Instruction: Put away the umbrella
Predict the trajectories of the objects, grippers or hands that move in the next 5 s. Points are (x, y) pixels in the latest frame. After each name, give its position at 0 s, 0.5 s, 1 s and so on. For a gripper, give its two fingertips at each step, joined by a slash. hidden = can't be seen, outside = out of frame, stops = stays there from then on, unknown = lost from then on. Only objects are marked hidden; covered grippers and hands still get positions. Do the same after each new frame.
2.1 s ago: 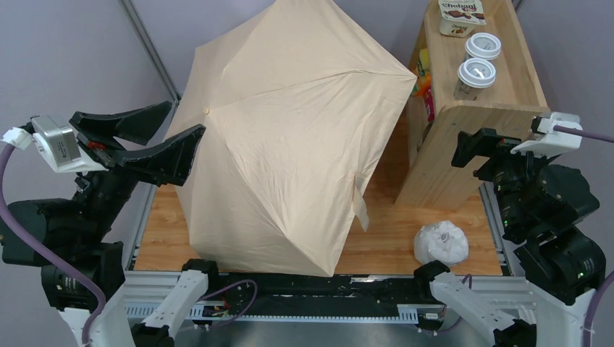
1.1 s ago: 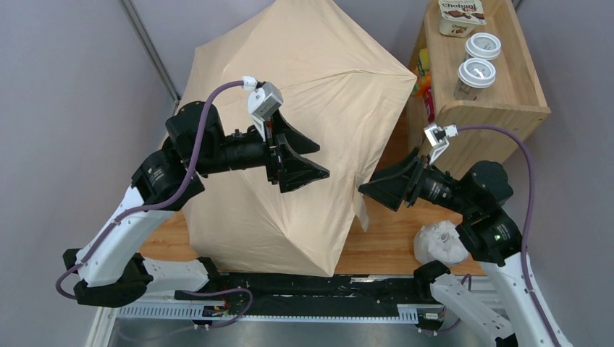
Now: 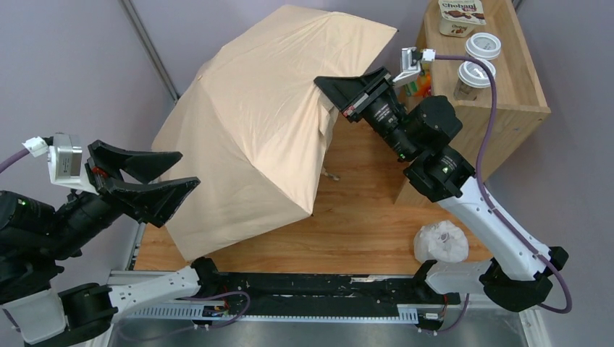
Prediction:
beige umbrella with black lining: (269, 125) (286, 107) (286, 101) (287, 98) (292, 110) (300, 100) (303, 97) (284, 71) (258, 40) (245, 47) (224, 44)
robot's left gripper: (185, 152)/(202, 175) (206, 163)/(229, 182) (233, 136)/(258, 165) (237, 130)/(237, 130) (228, 125)/(228, 125) (229, 122)/(229, 122) (230, 119)/(230, 119) (220, 116)/(224, 119) (114, 139)/(122, 164) (254, 174)/(265, 186) (235, 171)/(250, 177)
robot's right gripper: (318, 77)/(318, 78) (351, 47)/(351, 47) (350, 39)/(350, 40) (339, 36)/(344, 48) (316, 164)/(345, 148) (306, 176)/(331, 157) (291, 166)/(319, 159) (276, 131)/(278, 130) (261, 88)/(263, 88) (240, 98)/(241, 99) (218, 92)/(219, 92)

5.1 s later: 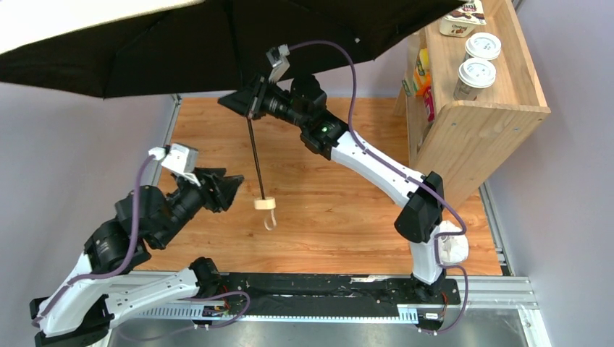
beige umbrella with black lining: (221, 43) (241, 74) (243, 73) (240, 71) (234, 70) (232, 77) (232, 81) (225, 81) (213, 81) (219, 81) (261, 101)
robot's left gripper: (229, 168)/(245, 174) (231, 113)/(245, 113) (243, 93)/(251, 84) (247, 73)/(254, 65) (245, 65)/(254, 57) (244, 56)/(249, 52) (242, 53)/(242, 53) (239, 61)/(240, 59) (239, 79)/(239, 78) (251, 85)/(251, 84) (279, 126)/(281, 125)
robot's right gripper: (221, 100)/(222, 100) (251, 135)/(253, 135) (262, 134)/(264, 134) (272, 132)/(274, 131) (275, 129)/(278, 128) (268, 136)/(270, 135) (268, 148)/(275, 143) (287, 183)/(288, 183) (282, 174)/(283, 174) (284, 182)/(285, 181) (269, 151)/(271, 150)

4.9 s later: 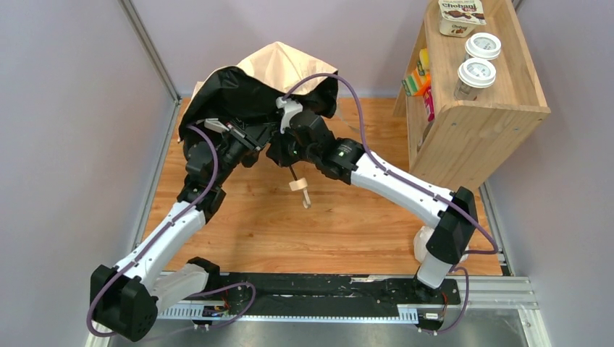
beige umbrella with black lining: (263, 101) (288, 104) (302, 119) (291, 153) (291, 155) (287, 154) (276, 159) (263, 172) (249, 184) (270, 172) (284, 161)
robot's left gripper: (279, 126)/(280, 125) (287, 172)/(292, 174) (220, 117)/(237, 126) (258, 121)/(266, 121) (233, 129)/(243, 141) (276, 117)/(281, 124) (265, 117)/(267, 118) (238, 131)/(241, 129) (242, 137)/(245, 135) (241, 138)/(252, 135) (250, 156)/(250, 156)
robot's right gripper: (269, 151)/(271, 150) (311, 112)/(312, 112) (301, 169)/(302, 168) (301, 181)/(301, 180) (300, 180)/(300, 179) (296, 189)/(296, 188) (293, 189)/(306, 173) (278, 175)/(302, 158) (268, 185)/(269, 184) (290, 176)/(290, 175) (295, 171)/(295, 170)

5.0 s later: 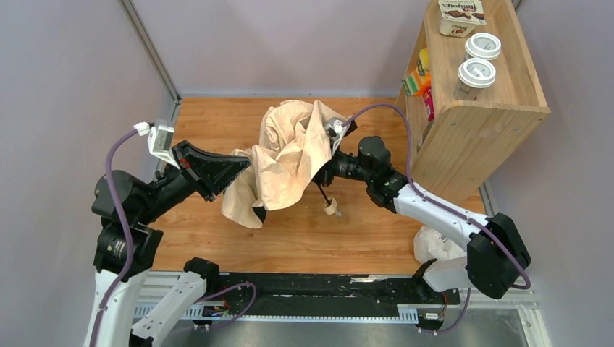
beige umbrella with black lining: (284, 161) (286, 161) (287, 161) (283, 163) (303, 162) (309, 174) (300, 166) (301, 159) (300, 159) (297, 159) (294, 158)
robot's left gripper: (250, 156)/(251, 157) (308, 126)/(308, 126) (264, 153)/(267, 160) (287, 157)/(288, 158) (223, 166)/(226, 168) (230, 168)/(230, 168) (275, 142)/(275, 142) (223, 154)/(238, 162) (261, 128)/(275, 140) (291, 117)/(301, 128) (296, 117)/(296, 117)
robot's right gripper: (295, 171)/(295, 170) (285, 179)/(286, 178) (289, 177)/(289, 176) (291, 183)/(291, 183) (306, 175)/(306, 174) (312, 177)/(312, 176) (284, 173)/(284, 172) (297, 161)/(297, 161) (297, 169)/(297, 168) (295, 167)/(294, 167) (290, 170)/(290, 170)

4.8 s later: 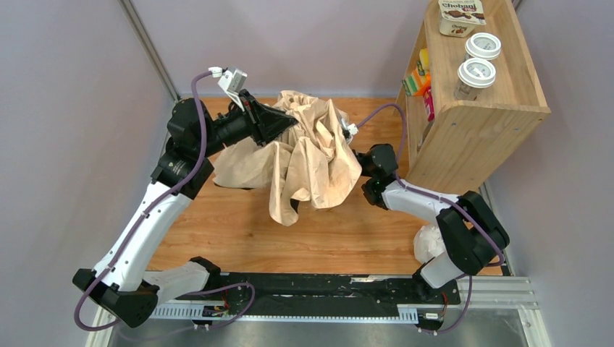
beige umbrella with black lining: (296, 156) (292, 161) (286, 165) (282, 163) (274, 160) (259, 154) (255, 154) (258, 163) (257, 174) (255, 174) (261, 179)
robot's left gripper: (295, 116)/(298, 119) (279, 123)/(292, 132) (277, 119)/(292, 125) (290, 119)/(292, 119) (272, 125)/(276, 127) (243, 115)/(247, 117) (236, 115)/(240, 116) (234, 128)/(237, 130) (247, 142)/(250, 146) (243, 142)/(247, 145) (243, 146)/(247, 149)
robot's right gripper: (291, 169)/(291, 168) (291, 172)/(291, 172) (290, 176)/(290, 175) (288, 177)/(288, 176) (297, 191)/(314, 174) (311, 191)/(326, 183) (294, 176)/(295, 175) (317, 189)/(318, 185) (324, 129)/(342, 125) (327, 132)/(327, 132) (326, 112)/(326, 112)

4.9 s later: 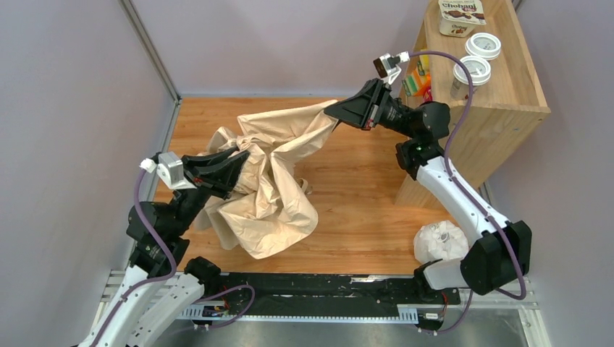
beige umbrella with black lining: (261, 178) (264, 181) (263, 178) (258, 178) (259, 181) (259, 182) (261, 184) (251, 186) (248, 194) (256, 197) (268, 197)
robot's left gripper: (245, 146)/(248, 149) (239, 146)/(242, 149) (230, 145)/(233, 148) (230, 145)/(233, 148) (229, 143)/(233, 145) (241, 141)/(244, 143) (255, 139)/(258, 139) (241, 138)/(245, 137) (245, 145)/(249, 143) (253, 152)/(256, 152) (260, 153)/(263, 153)
robot's right gripper: (326, 107)/(325, 107) (328, 135)/(331, 130) (350, 127)/(355, 125) (324, 118)/(329, 116) (322, 142)/(335, 129) (296, 153)/(300, 149) (270, 149)/(283, 139) (260, 201)/(266, 187) (246, 205)/(247, 204) (255, 203)/(261, 190) (304, 185)/(317, 157)

